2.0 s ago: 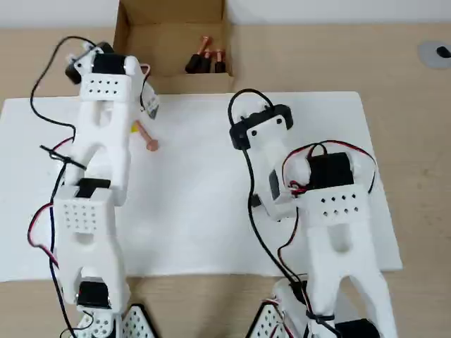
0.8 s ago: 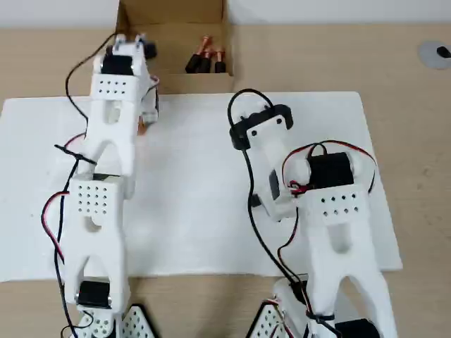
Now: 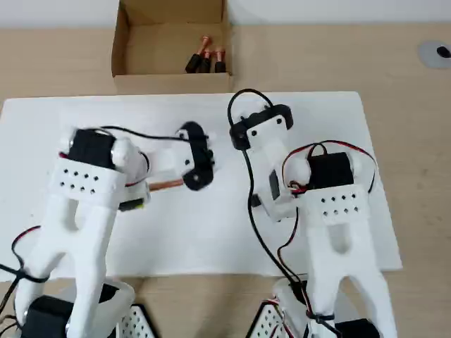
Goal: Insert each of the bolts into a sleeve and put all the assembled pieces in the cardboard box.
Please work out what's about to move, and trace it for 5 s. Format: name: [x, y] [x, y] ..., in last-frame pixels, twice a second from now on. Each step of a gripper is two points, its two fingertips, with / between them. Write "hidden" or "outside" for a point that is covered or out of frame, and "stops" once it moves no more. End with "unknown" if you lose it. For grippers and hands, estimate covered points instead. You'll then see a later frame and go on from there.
copper bolt: [159, 186] [156, 196] [147, 204] [147, 204] [147, 204] [147, 204] [147, 204] [147, 204] [146, 201] [145, 191] [144, 183]
left gripper: [145, 182]/[148, 195] [144, 192]/[147, 205] [139, 200]/[144, 213] [125, 184]/[142, 198] [122, 197]/[138, 190] [119, 208]/[133, 186] [123, 216]/[133, 191] [131, 221]/[140, 196] [132, 217]/[134, 195] [127, 204]/[126, 188] [125, 195]/[126, 179]

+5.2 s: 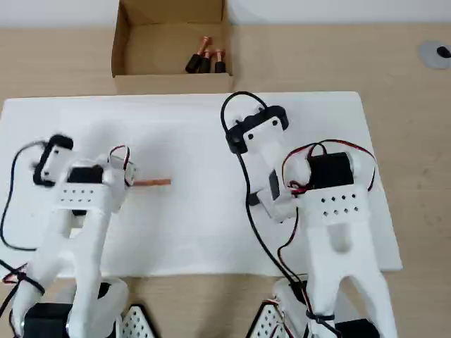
copper bolt: [144, 183] [125, 175] [128, 193] [135, 190] [135, 190] [135, 191] [137, 189] [124, 167] [117, 167] [86, 174] [59, 174]
left gripper: [121, 192]/[126, 177] [109, 164]/[123, 157] [120, 177]/[134, 180] [113, 177]/[135, 173] [116, 184]/[134, 170] [120, 191]/[134, 176] [126, 186]/[136, 176] [115, 159]/[125, 151] [110, 152]/[123, 150] [76, 160]/[91, 157] [47, 166]/[63, 162]
right gripper: [272, 194]/[283, 189] [272, 194]/[283, 189] [272, 194]/[283, 189] [272, 194]/[283, 189] [272, 196]/[283, 191] [272, 196]/[283, 191] [272, 196]/[283, 191] [273, 193]/[284, 188] [276, 185]/[287, 175] [278, 185]/[282, 162] [266, 204]/[263, 174]

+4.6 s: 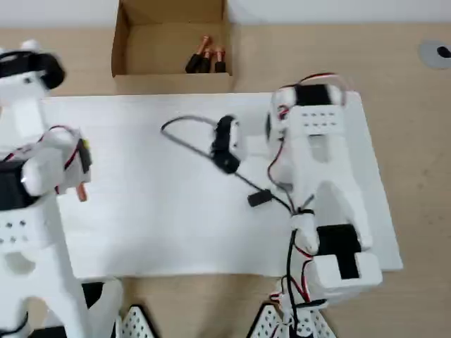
copper bolt: [77, 176] [54, 173] [51, 184] [49, 192] [48, 197] hidden hidden [38, 156] [29, 127] [33, 114] [80, 125]
black sleeve: [260, 198] [260, 198] [260, 198] [259, 198] [258, 195] [256, 189] [255, 187] hidden [216, 144] [152, 173] [131, 207]
left gripper: [65, 162]/[80, 159] [42, 167]/[58, 163] [38, 180]/[55, 175] [35, 183]/[51, 178] [32, 187]/[48, 182] [31, 190]/[47, 185] [29, 178]/[45, 173] [22, 146]/[39, 142] [11, 116]/[28, 111] [11, 104]/[29, 99] [58, 117]/[80, 110]
right gripper: [278, 187]/[279, 159] [264, 208]/[259, 177] [263, 208]/[258, 179] [262, 208]/[257, 181] [259, 204]/[257, 183] [256, 196]/[258, 182] [253, 172]/[258, 159] [245, 133]/[256, 120] [211, 151]/[224, 136] [144, 180]/[156, 163] [122, 215]/[133, 197]

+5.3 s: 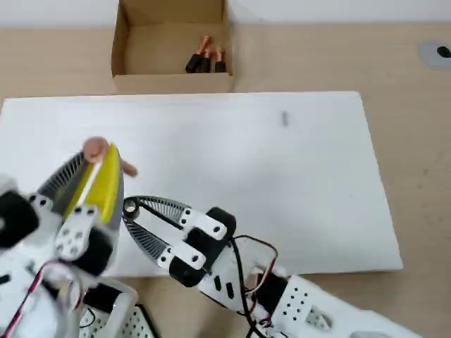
copper bolt: [110, 159] [109, 227] [133, 217] [135, 188] [126, 163] [126, 172] [127, 180] [129, 184] [134, 181] [138, 178] [139, 177]
black sleeve: [132, 208] [133, 210] [134, 217] [136, 215] [139, 208] [141, 202] [144, 196] [145, 193] stops
left gripper: [87, 149]/[113, 144] [86, 213]/[117, 221] [115, 202]/[143, 210] [119, 174]/[144, 177] [108, 152]/[131, 150] [108, 159]/[132, 158] [108, 167]/[133, 166] [111, 170]/[135, 170] [117, 167]/[140, 168] [123, 163]/[145, 166] [124, 162]/[146, 165]
right gripper: [123, 217]/[133, 197] [124, 218]/[134, 199] [126, 224]/[136, 202] [129, 222]/[138, 201] [131, 216]/[141, 196] [134, 210]/[143, 191] [136, 205]/[145, 186] [137, 201]/[147, 182] stops

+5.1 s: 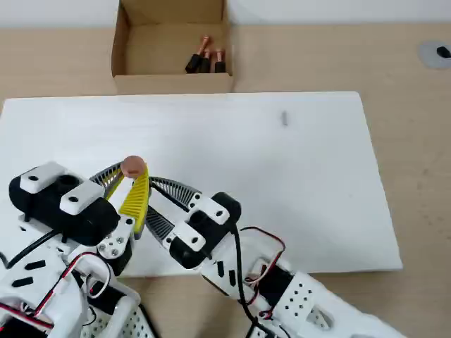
copper bolt: [139, 177] [142, 186] [156, 173] [170, 161] [184, 101] hidden hidden hidden hidden hidden [211, 59]
black sleeve: [144, 191] [144, 191] [158, 178] [171, 165] [185, 105] hidden hidden hidden hidden hidden [211, 62]
copper bolt with black sleeve: [198, 55] [198, 55] [198, 55] [198, 55] [198, 55] hidden hidden [197, 54] [188, 51] [186, 51] [193, 54]
copper bolt with black sleeve: [206, 63] [206, 63] [206, 63] [206, 63] [206, 63] hidden hidden hidden [193, 63] [193, 62] [199, 63]
left gripper: [124, 162]/[146, 165] [135, 165]/[166, 177] [114, 167]/[148, 177] [94, 169]/[130, 177] [74, 147]/[110, 148] [65, 153]/[93, 146] [67, 162]/[93, 154] [71, 171]/[97, 163] [74, 179]/[100, 172] [75, 186]/[95, 182] [76, 190]/[87, 190]
right gripper: [137, 199]/[147, 179] [137, 199]/[147, 179] [149, 182]/[161, 164] [160, 165]/[175, 150] [176, 94]/[193, 86] [189, 54]/[202, 50] [196, 49]/[210, 46] [199, 48]/[217, 45] [198, 46]/[224, 42] [219, 52]/[242, 46] [257, 86]/[278, 81]

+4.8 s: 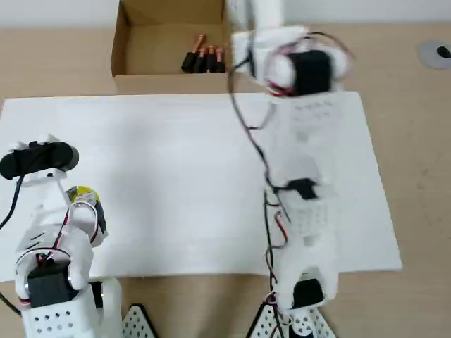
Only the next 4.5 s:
left gripper: [75, 187]/[85, 187] [79, 195]/[89, 194] [83, 203]/[93, 202] [90, 213]/[100, 213] [97, 220]/[106, 222] stops
right gripper: [247, 56]/[268, 51] [273, 131]/[293, 127] [291, 193]/[308, 191] [281, 202]/[297, 199] [278, 205]/[293, 201] stops

